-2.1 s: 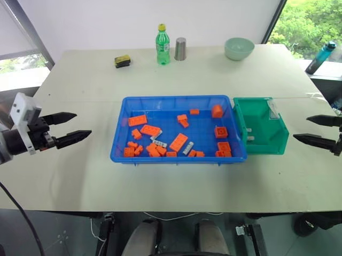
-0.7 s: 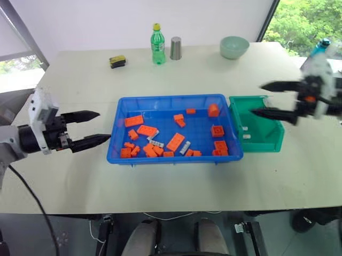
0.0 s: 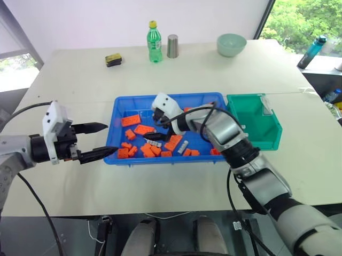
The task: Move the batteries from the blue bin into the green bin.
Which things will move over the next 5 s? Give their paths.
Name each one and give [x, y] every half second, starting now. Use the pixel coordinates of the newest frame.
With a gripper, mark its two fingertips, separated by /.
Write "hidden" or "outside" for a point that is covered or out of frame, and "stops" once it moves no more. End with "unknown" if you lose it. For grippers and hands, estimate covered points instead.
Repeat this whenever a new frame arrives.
silver battery: [150, 135] [148, 135] [146, 135] [143, 135] stops
silver battery: [154, 143] [152, 144] [150, 144] [148, 144] stops
silver battery: [183, 147] [180, 147] [179, 147] [177, 147] stops
large orange toy brick: [144, 130] [145, 125] [147, 118] [148, 115] [146, 115] hidden hidden [146, 115] stops
large orange toy brick: [131, 121] [129, 121] [128, 120] [126, 120] stops
left gripper: [108, 126]/[119, 148] [110, 126]/[121, 148] [111, 123]/[122, 145] [112, 121]/[124, 143] [108, 125]/[120, 147] [105, 126]/[118, 149] [102, 126]/[117, 148] [102, 126]/[116, 148] [103, 125]/[118, 147] [107, 126]/[121, 148] [107, 130]/[120, 151]
right gripper: [151, 118]/[142, 136] [152, 116]/[146, 132] [155, 113]/[151, 126] [155, 112]/[150, 126] [144, 119]/[142, 140] [142, 120]/[141, 140] [142, 118]/[141, 137] [144, 126]/[147, 143] [146, 132]/[155, 145] [146, 133]/[152, 141] [144, 134]/[143, 139]

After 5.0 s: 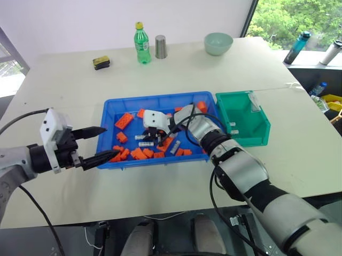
silver battery: [142, 137] [170, 90] [223, 107] [252, 133] hidden [253, 133] hidden [255, 134] hidden hidden hidden
silver battery: [146, 144] [152, 143] [153, 142] [152, 142] [153, 142] [155, 137] [197, 115] [250, 106] hidden hidden hidden
silver battery: [175, 147] [181, 147] [181, 147] [180, 147] [181, 147] [181, 147] [182, 147] [182, 147] [181, 147] [181, 147] [178, 145]
large orange toy brick: [146, 115] [153, 114] stops
large orange toy brick: [124, 121] [131, 119] stops
left gripper: [107, 130]/[120, 151] [121, 121]/[132, 145] [132, 114]/[140, 138] [134, 113]/[141, 136] [122, 114]/[131, 136] [121, 112]/[131, 134] [132, 112]/[140, 134] [139, 113]/[146, 135] [133, 115]/[142, 138] [127, 117]/[137, 140] [126, 115]/[137, 137]
right gripper: [144, 134]/[143, 139] [171, 90]/[168, 94] [226, 85]/[217, 93] [237, 97]/[225, 109] [163, 126]/[160, 141] [158, 130]/[155, 140] [201, 115]/[198, 119] [244, 109]/[238, 116] [216, 116]/[213, 129] [189, 122]/[188, 142] [181, 120]/[179, 143]

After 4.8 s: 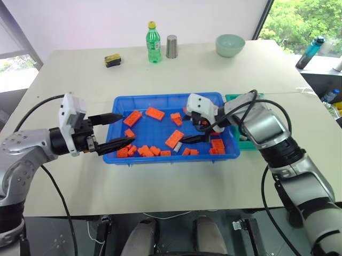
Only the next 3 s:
left gripper: [124, 116]/[135, 139] [128, 112]/[139, 134] [127, 110]/[138, 133] [123, 110]/[134, 132] [122, 110]/[134, 132] [122, 110]/[134, 132] [125, 109]/[136, 131]
right gripper: [182, 118]/[178, 141] [179, 122]/[179, 145] [174, 120]/[179, 144] [173, 120]/[183, 143] [175, 127]/[186, 148] [177, 137]/[185, 149] [181, 140]/[184, 146]

